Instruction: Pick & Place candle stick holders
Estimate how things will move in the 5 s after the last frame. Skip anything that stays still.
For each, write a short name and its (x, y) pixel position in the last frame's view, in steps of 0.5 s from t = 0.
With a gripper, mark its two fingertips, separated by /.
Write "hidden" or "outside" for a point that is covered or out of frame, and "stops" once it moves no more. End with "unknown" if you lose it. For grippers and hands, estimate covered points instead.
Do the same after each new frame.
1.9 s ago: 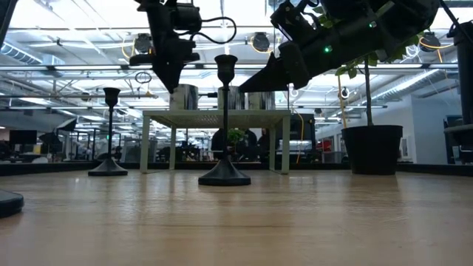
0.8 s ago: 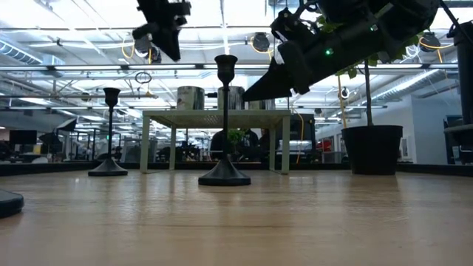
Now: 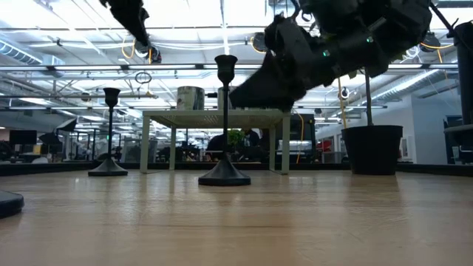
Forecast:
black candlestick holder: (225, 120) (225, 120) (225, 119) (234, 84) (252, 60) (266, 65) (265, 75) stops
robot's left gripper: (147, 46)/(146, 45) (141, 53)/(140, 54) (141, 60)/(141, 60) (143, 57)/(143, 57) (148, 53)/(148, 53) (148, 53)/(148, 52) (148, 52)/(148, 52) (148, 53)/(148, 52) (137, 36)/(137, 35) (116, 70)/(116, 69) (113, 77)/(114, 76)
robot's right gripper: (228, 93)/(231, 100) (218, 104)/(222, 112) (220, 115)/(221, 116) (224, 87)/(224, 88) (257, 42)/(257, 42) (270, 68)/(270, 68) (266, 80)/(267, 80) (264, 82)/(270, 84) (265, 72)/(274, 75) (267, 62)/(274, 67) (266, 60)/(273, 65)

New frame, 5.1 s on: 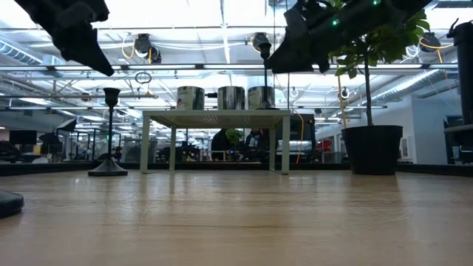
black candlestick holder: (109, 132) (109, 132) (109, 132) (109, 132) (112, 132) (115, 133) (115, 133) (114, 134) (115, 134) (123, 111) (125, 69)
robot's left gripper: (113, 74)/(114, 73) (105, 85)/(106, 84) (101, 117)/(103, 117) (107, 129)/(109, 129) (111, 134)/(113, 134) (114, 134)/(117, 134) (118, 135)/(121, 134) (119, 137)/(123, 136) (124, 140)/(125, 140) (133, 116)/(134, 116) (136, 78)/(136, 78)
robot's right gripper: (267, 62)/(274, 67) (269, 66)/(276, 71) (269, 67)/(276, 71) (269, 67)/(276, 71) (269, 68)/(276, 72) (269, 68)/(276, 72) (269, 68)/(276, 72) (269, 68)/(276, 72) (271, 73)/(278, 76) (280, 83)/(286, 87) (285, 93)/(292, 99)

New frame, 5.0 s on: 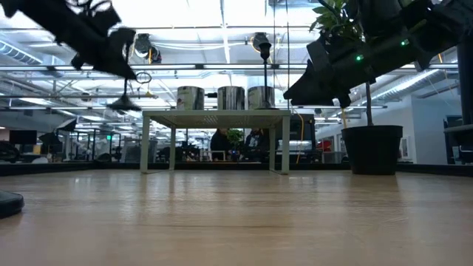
black candlestick holder: (125, 69) (165, 33) (207, 39) (219, 66) (224, 75) stops
robot's left gripper: (136, 78)/(136, 78) (175, 33)/(175, 32) (216, 47)/(216, 46) (231, 77)/(232, 77) (234, 83)/(234, 83) (234, 87)/(235, 86) (231, 88)/(236, 87) (204, 71)/(208, 68) (161, 53)/(157, 46) (132, 70)/(115, 60) (63, 117)/(17, 103)

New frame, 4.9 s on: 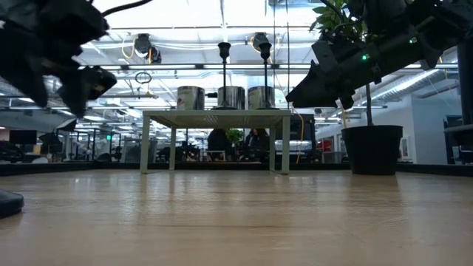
black candlestick holder: (10, 203) (10, 203) (10, 203) (10, 203) (8, 205) (80, 125) (152, 44) (186, 41) (186, 43) (184, 67) (184, 77)
robot's left gripper: (83, 116)/(49, 107) (11, 99)/outside (23, 99)/outside outside outside (52, 22)/(47, 19) (159, 22)/(157, 21) (192, 35)/(192, 34) (191, 42)/(191, 41) (189, 72)/(189, 72) (190, 83)/(191, 82)

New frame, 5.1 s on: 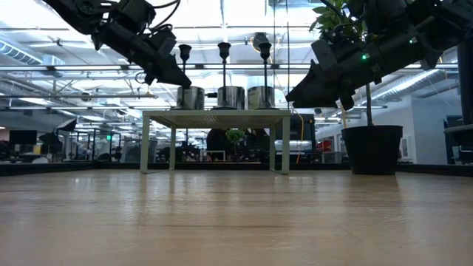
robot's left gripper: (190, 84)/(191, 83) (189, 85)/(190, 84) (188, 86)/(191, 83) (186, 88)/(191, 84) (177, 62)/(180, 56) (163, 44)/(158, 33) (159, 51)/(159, 50) (164, 63)/(164, 62) (155, 64)/(155, 63) (130, 18)/(129, 16) outside
robot's right gripper: (287, 96)/(294, 102) (287, 96)/(294, 102) (287, 96)/(294, 102) (288, 96)/(294, 102) (288, 98)/(295, 104) (288, 98)/(295, 104) (288, 98)/(295, 104) (288, 98)/(295, 104) (288, 98)/(295, 104) (290, 98)/(291, 99) (288, 44)/(288, 44)

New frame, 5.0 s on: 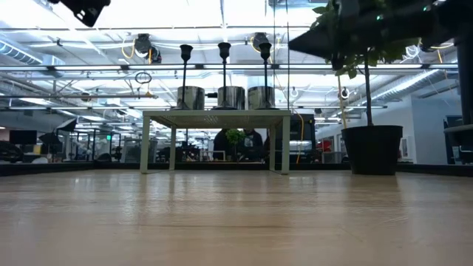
robot's left gripper: (110, 1)/outside (100, 25)/(98, 23) (92, 40)/(90, 39) (98, 50)/(96, 49) (104, 63)/(102, 61) stops
robot's right gripper: (290, 41)/(290, 42) (307, 46)/(307, 46) (309, 50)/(309, 51) (315, 46)/(315, 46) (323, 45)/(323, 45) (329, 45)/(329, 45) (336, 64)/(336, 64) (353, 73)/(353, 74) (357, 73)/(357, 74) (359, 81)/(359, 82) (359, 83)/(359, 83)

